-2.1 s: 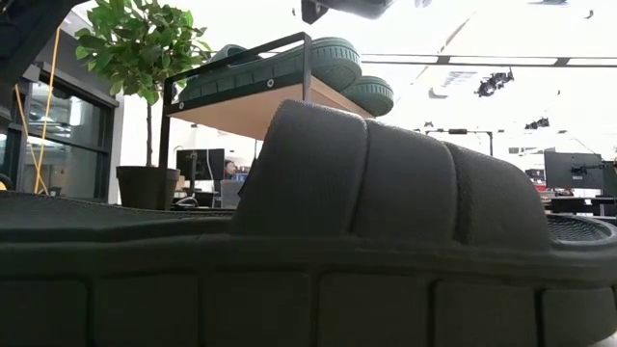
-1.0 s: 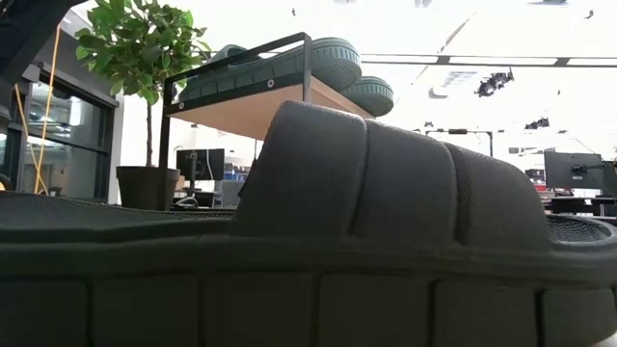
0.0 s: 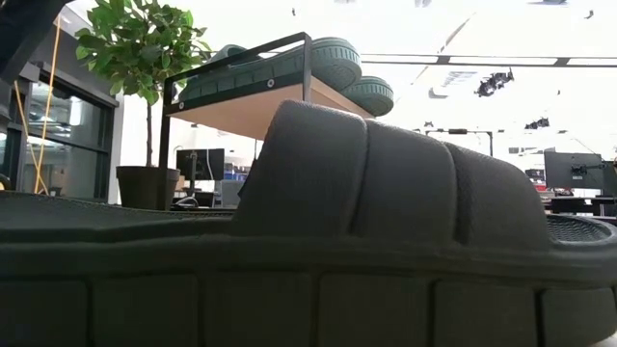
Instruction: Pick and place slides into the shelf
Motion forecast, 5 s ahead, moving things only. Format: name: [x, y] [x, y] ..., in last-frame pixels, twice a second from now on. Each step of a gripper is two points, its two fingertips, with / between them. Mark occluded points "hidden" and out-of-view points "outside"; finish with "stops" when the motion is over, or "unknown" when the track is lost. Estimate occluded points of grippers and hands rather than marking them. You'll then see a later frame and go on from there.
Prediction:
black slide sandal: hidden hidden hidden hidden hidden hidden hidden hidden [359, 66] [370, 87] [381, 118]
robot's right gripper: outside outside outside outside outside outside outside [426, 10]/[426, 11] [413, 56]/[413, 57] [420, 91]/[421, 92] [416, 111]/[417, 112]

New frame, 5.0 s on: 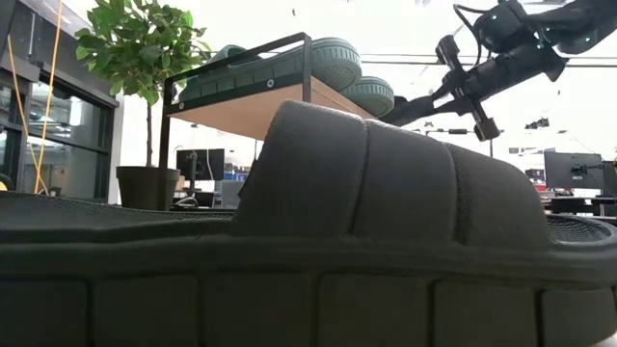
black slide sandal: [381, 118] [381, 120] [379, 121] [378, 122] [378, 123] [378, 124] [386, 124] [390, 125] stops
robot's right gripper: [416, 110]/[416, 111] [416, 113]/[417, 114] [417, 116]/[417, 116] [409, 117]/[409, 117] [410, 123]/[410, 123] [410, 122]/[412, 126] [416, 121]/[418, 126] [420, 117]/[426, 128] [423, 117]/[429, 127] [447, 109]/[453, 119] [467, 88]/[473, 101]

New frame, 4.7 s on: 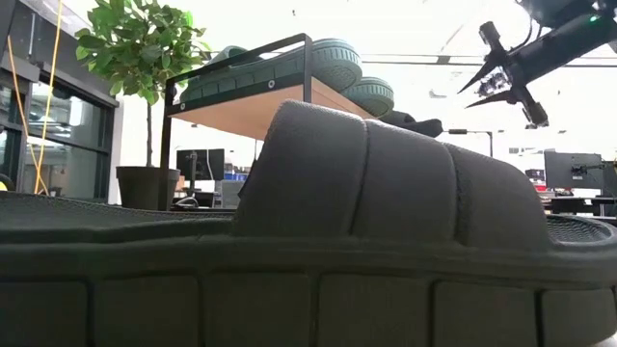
black slide sandal: [294, 246] [294, 246] [294, 246] [294, 246] [294, 246] [294, 246] [294, 246] [294, 246] [294, 246] [291, 246] [266, 241]
robot's right gripper: [455, 96]/[461, 107] [484, 87]/[492, 101] [487, 75]/[498, 92] [491, 76]/[506, 100] [506, 118]/[528, 150] [548, 178]/[591, 215] [553, 176]/[607, 219] [514, 179]/[561, 218] [529, 198]/[581, 237] [513, 217]/[569, 265] [503, 229]/[519, 244]

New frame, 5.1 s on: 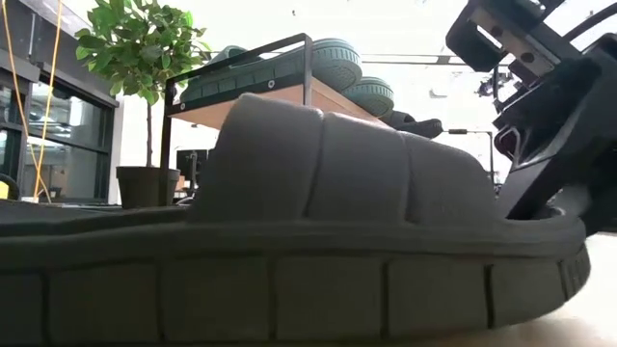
black slide sandal: [260, 240] hidden hidden [384, 7] [379, 33] [373, 59] [369, 83] [372, 99] [375, 108] [376, 109] [378, 113]
robot's right gripper: [507, 232]/[512, 237] [521, 108]/[521, 109] outside outside [426, 28]/[426, 28] [431, 65]/[431, 65] [432, 84]/[432, 84] [424, 100]/[424, 100] [421, 101]/[423, 103] [414, 95]/[421, 102] [414, 95]/[425, 105]

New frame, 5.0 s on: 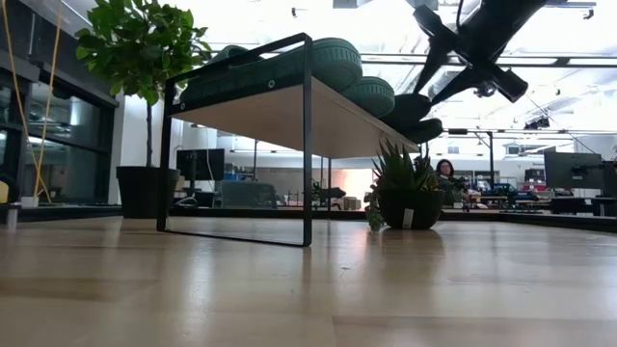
black slide sandal: [378, 113] [379, 119] [376, 120] [374, 120] [374, 120] [374, 120] [374, 120] [374, 120] [373, 120] [369, 120] [365, 120]
robot's right gripper: [414, 95]/[425, 105] [416, 96]/[428, 107] [416, 97]/[427, 108] [403, 93]/[413, 104] [440, 102]/[452, 111] [439, 113]/[451, 121] [415, 115]/[425, 123] [419, 117]/[431, 126] [417, 110]/[429, 119] [411, 106]/[422, 116] [406, 102]/[417, 113]

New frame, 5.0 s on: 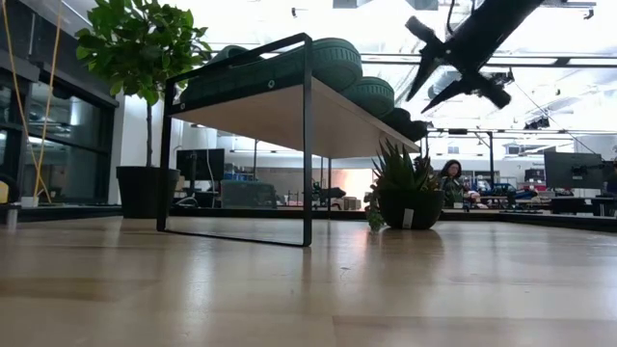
robot's left gripper: outside outside outside outside outside outside [158, 0]/[158, 0] [161, 14]/[161, 14] [160, 35]/[160, 34] stops
robot's right gripper: [406, 102]/[417, 113] outside/[418, 12] outside outside outside outside outside outside outside outside outside

